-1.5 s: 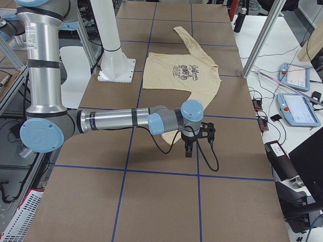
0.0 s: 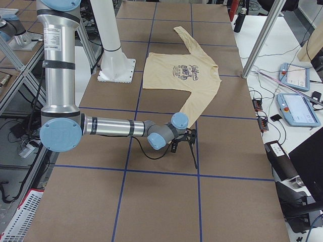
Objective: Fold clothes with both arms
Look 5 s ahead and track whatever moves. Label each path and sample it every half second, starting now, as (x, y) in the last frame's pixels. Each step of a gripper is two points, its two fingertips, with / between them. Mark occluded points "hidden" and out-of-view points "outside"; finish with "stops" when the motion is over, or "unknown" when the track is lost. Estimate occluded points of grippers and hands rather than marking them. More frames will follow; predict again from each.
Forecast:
pale yellow long-sleeve shirt: (186, 78) (186, 78) (186, 77) (186, 77) (186, 76) (185, 73) (185, 70) stops
robot's left gripper: outside outside outside outside outside outside outside outside outside (186, 7)/(183, 10) (186, 19)/(184, 22)
robot's right gripper: (176, 137)/(174, 150) (173, 141)/(171, 149) (172, 142)/(171, 147) (174, 131)/(174, 131) (195, 96)/(195, 96) (210, 64)/(210, 64) (207, 43)/(207, 43) (200, 42)/(200, 42) (197, 40)/(196, 42) (201, 26)/(198, 36) (202, 39)/(198, 48)

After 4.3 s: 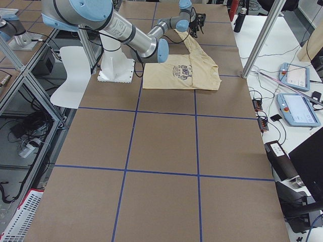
robot's left gripper: (188, 0)/(184, 3) (186, 15)/(183, 18) (185, 21)/(183, 24) (184, 23)/(183, 25) (183, 25)/(182, 27) (182, 27)/(181, 28) (181, 27)/(180, 28) (180, 28)/(179, 29) (180, 28)/(180, 28) (183, 28)/(183, 28) (191, 36)/(191, 36)
robot's right gripper: (198, 32)/(197, 38) (203, 28)/(199, 38) (200, 52)/(196, 62) (199, 65)/(195, 77) (199, 70)/(195, 82) (199, 71)/(195, 82) (199, 70)/(195, 82) (199, 70)/(195, 82) (199, 70)/(195, 82) (196, 74)/(192, 86) (194, 87)/(190, 99)

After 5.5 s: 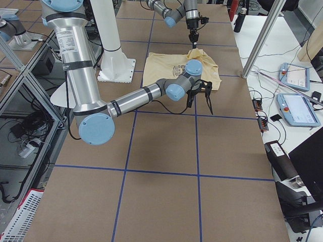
robot's left gripper: (194, 49)/(195, 49) (192, 62)/(192, 62) (188, 71)/(188, 71) (187, 74)/(188, 74) (183, 67)/(186, 68) (180, 51)/(180, 53) (180, 43)/(180, 44) stops
robot's right gripper: (193, 94)/(190, 106) (193, 95)/(190, 107) (193, 95)/(190, 107) (193, 94)/(190, 107) (192, 87)/(188, 99) (175, 75)/(169, 85) (158, 75)/(151, 83) (151, 78)/(144, 85) (149, 83)/(143, 89) (148, 83)/(142, 89) (147, 84)/(141, 90)

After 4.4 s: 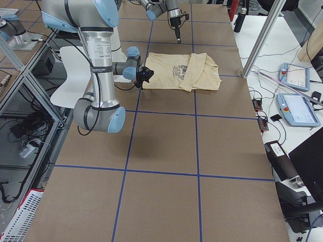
robot's left gripper: (180, 43)/(180, 45) (180, 43)/(180, 45) (180, 43)/(180, 45) (180, 43)/(180, 45) (180, 43)/(180, 45) (177, 44)/(179, 46) (164, 47)/(166, 49) (152, 52)/(154, 55) (149, 53)/(151, 56) stops
robot's right gripper: (148, 83)/(142, 89) (147, 84)/(141, 90) (146, 85)/(141, 90) (145, 86)/(142, 89) (143, 87)/(143, 87) (141, 85)/(141, 85) stops

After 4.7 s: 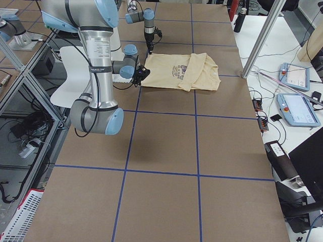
pale yellow long-sleeve shirt: (181, 72) (181, 72) (181, 72) (181, 72) (181, 72) (179, 71) (176, 70) (176, 69) (182, 70) (187, 70) (190, 70)
robot's left gripper: (150, 54)/(150, 55) (149, 53)/(150, 55) (148, 53)/(149, 55) (148, 54)/(149, 55) (149, 54)/(149, 54) (149, 52)/(149, 52) (141, 45)/(141, 46) (141, 42)/(141, 42) (158, 41)/(158, 41) (179, 39)/(179, 39) (193, 41)/(193, 41)
robot's right gripper: (140, 85)/(140, 85) (140, 85)/(140, 85) (140, 85)/(140, 85) (140, 85)/(140, 85) (140, 86)/(140, 86) (140, 85)/(140, 85) (138, 81)/(138, 81) (138, 76)/(138, 76) (162, 77)/(161, 77) (186, 76)/(186, 76) (201, 78)/(201, 78)

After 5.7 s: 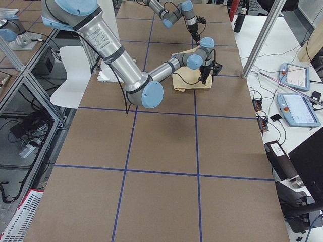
robot's left gripper: (200, 49)/(200, 49) (202, 50)/(202, 50) (203, 50)/(203, 50) (207, 44)/(208, 45) (207, 42)/(208, 42) stops
robot's right gripper: (203, 88)/(203, 88) (205, 87)/(205, 87) (207, 82)/(205, 85) (211, 75)/(207, 80) (196, 76)/(191, 82) (186, 79)/(180, 85) (180, 83)/(175, 88) (178, 85)/(173, 91) (177, 85)/(171, 90) stops

